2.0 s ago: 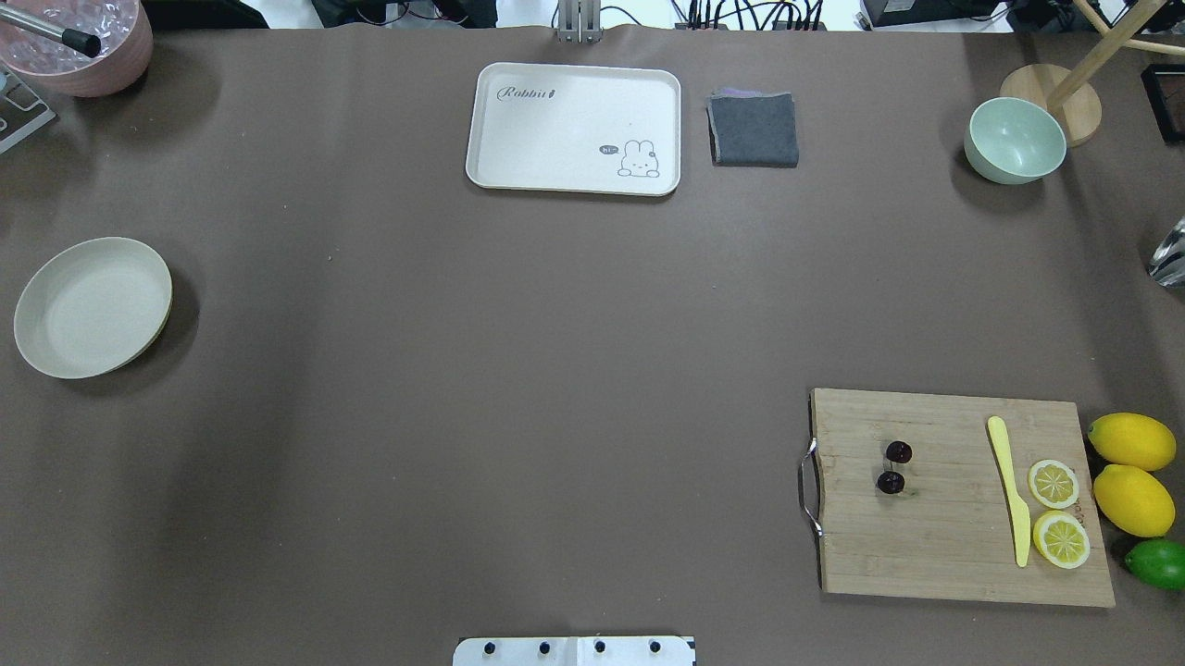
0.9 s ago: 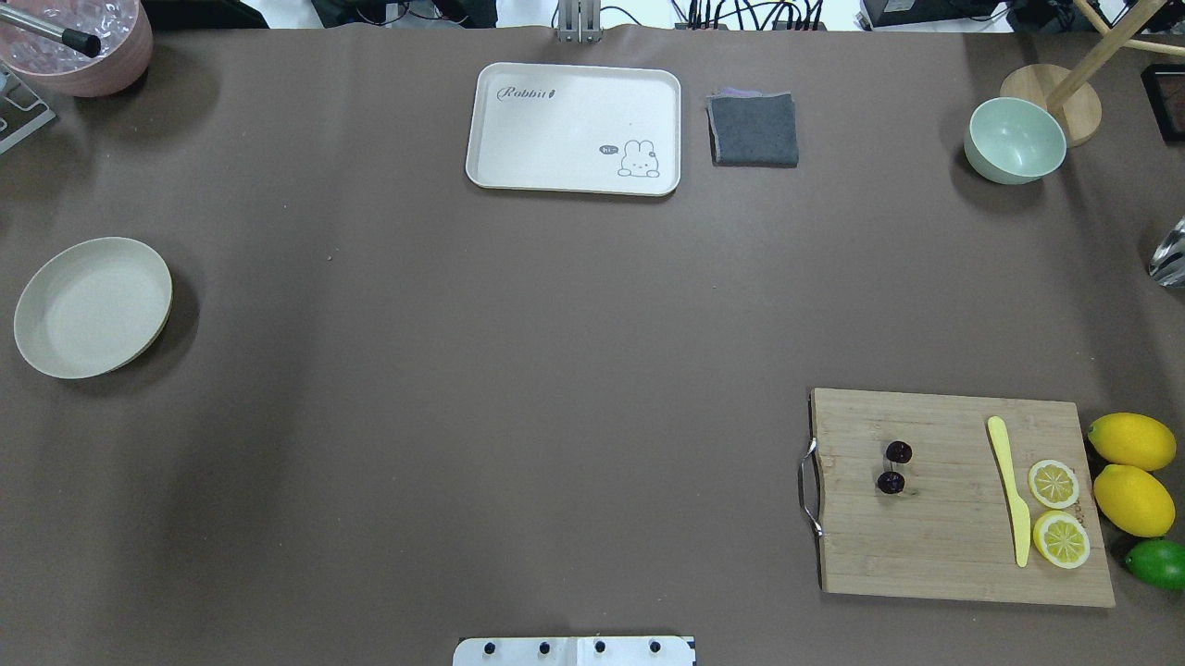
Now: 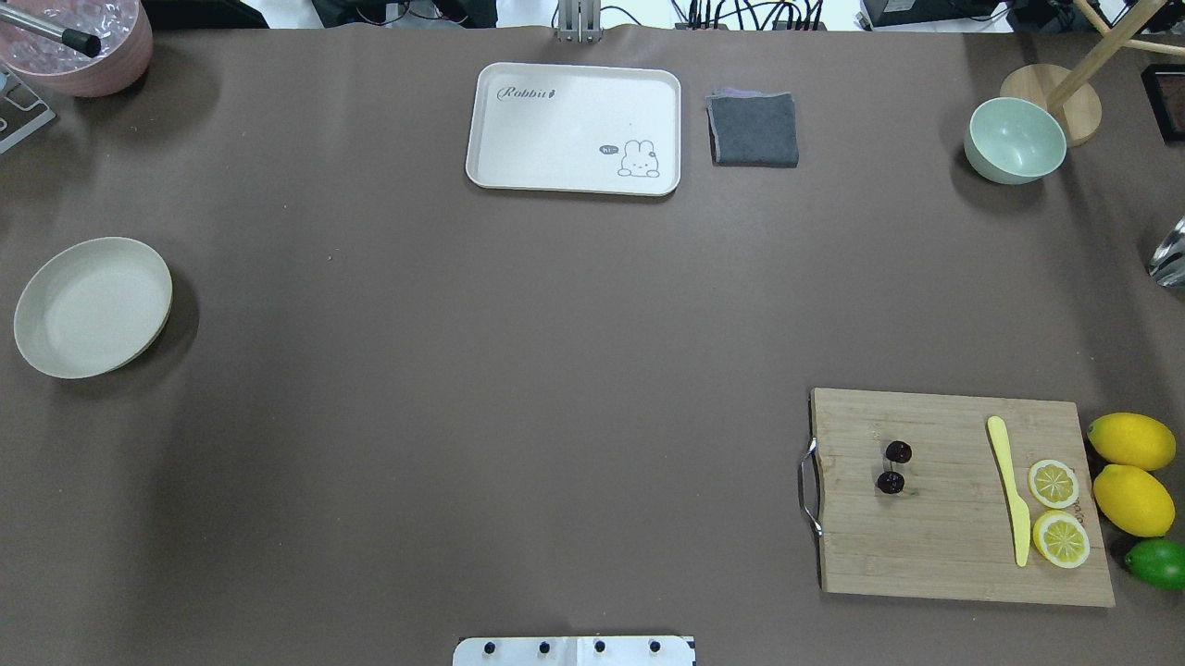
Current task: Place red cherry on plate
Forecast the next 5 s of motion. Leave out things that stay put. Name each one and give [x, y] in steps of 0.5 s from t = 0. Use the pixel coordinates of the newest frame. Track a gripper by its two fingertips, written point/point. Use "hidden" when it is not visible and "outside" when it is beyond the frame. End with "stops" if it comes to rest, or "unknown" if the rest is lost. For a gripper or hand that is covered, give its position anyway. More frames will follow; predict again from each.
round cream plate: [93, 307] [93, 307] [94, 309] [102, 310] [124, 278] [212, 195] [400, 180] [479, 242] [558, 303] [581, 320] [581, 320]
robot's left gripper: outside outside/[45, 286] [8, 302]/[59, 308] [35, 311]/[40, 312] [51, 269]/[54, 269] [130, 187]/[132, 186] [327, 197]/[329, 196] [463, 277]/[465, 276] [497, 321]/[500, 320] [487, 304]/[512, 298] [342, 212]/[404, 199]

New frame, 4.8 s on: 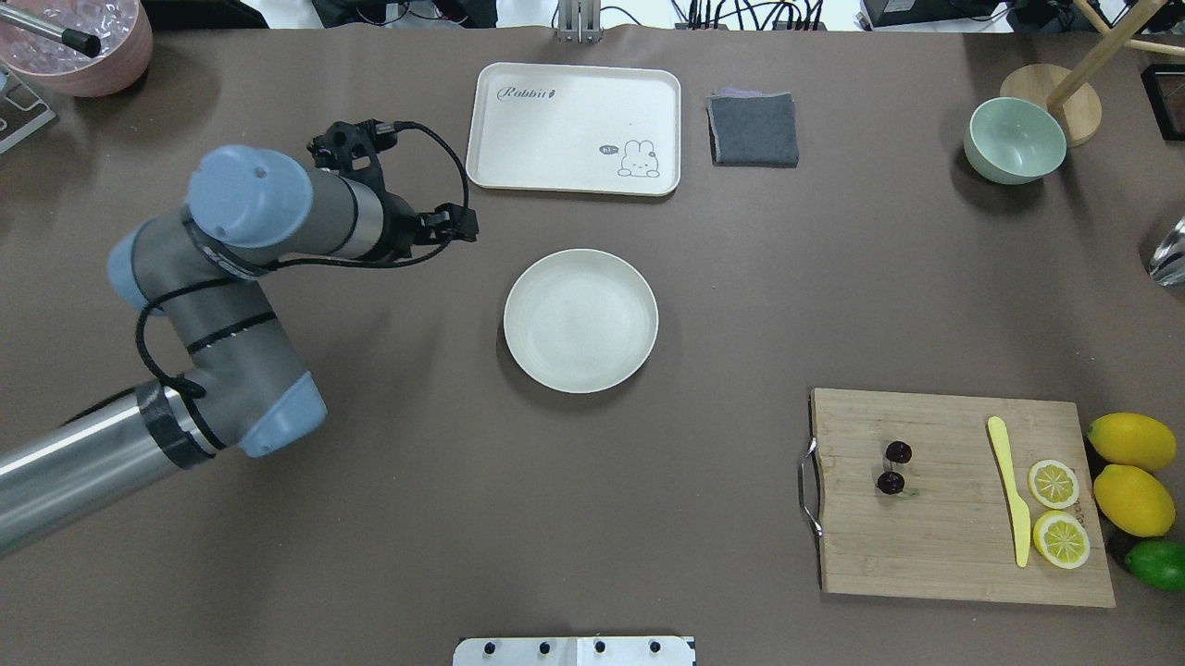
pair of dark red cherries: [894, 468] [894, 468] [894, 468] [894, 468] [894, 468] [894, 468] [895, 465] [833, 388] [722, 333] [635, 320] [605, 322]
robot's left gripper: [412, 248]/[466, 235] [226, 148]/[290, 137] [147, 120]/[214, 119] [125, 133]/[191, 134] [124, 133]/[190, 134] [124, 133]/[190, 134] [120, 137]/[186, 138] [118, 138]/[184, 139] [108, 141]/[175, 141] [98, 148]/[165, 148] [96, 152]/[163, 151]
robot's right gripper: outside [1048, 286]/[1122, 304] [919, 366]/[988, 385] [891, 428]/[961, 444] [879, 444]/[947, 457] [890, 448]/[921, 454] [897, 439]/[913, 443] [863, 374]/[879, 379] [708, 308]/[725, 313] [625, 291]/[641, 295] [604, 310]/[619, 313]

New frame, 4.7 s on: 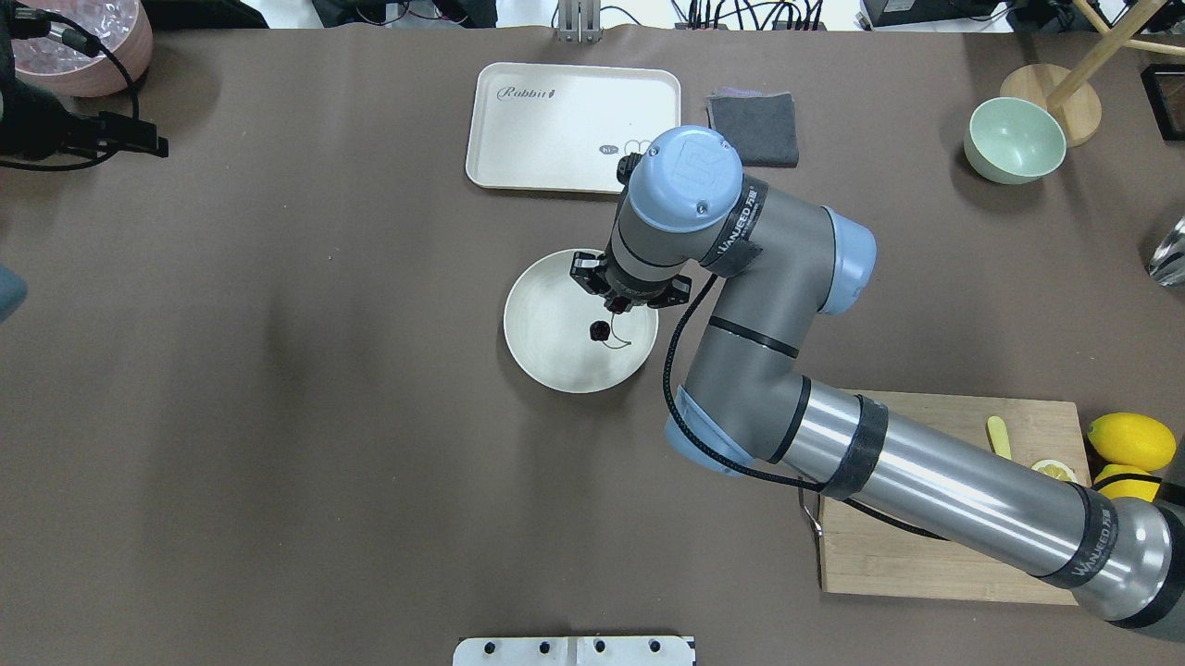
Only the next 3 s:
robot's left gripper: [97, 149]/[164, 149] [96, 153]/[163, 152] [83, 166]/[151, 167] outside/[65, 169] outside outside outside
robot's right gripper: [614, 299]/[629, 303] [599, 310]/[616, 313] [573, 289]/[634, 304] [723, 244]/[794, 251] [1032, 237]/[1109, 231] outside outside

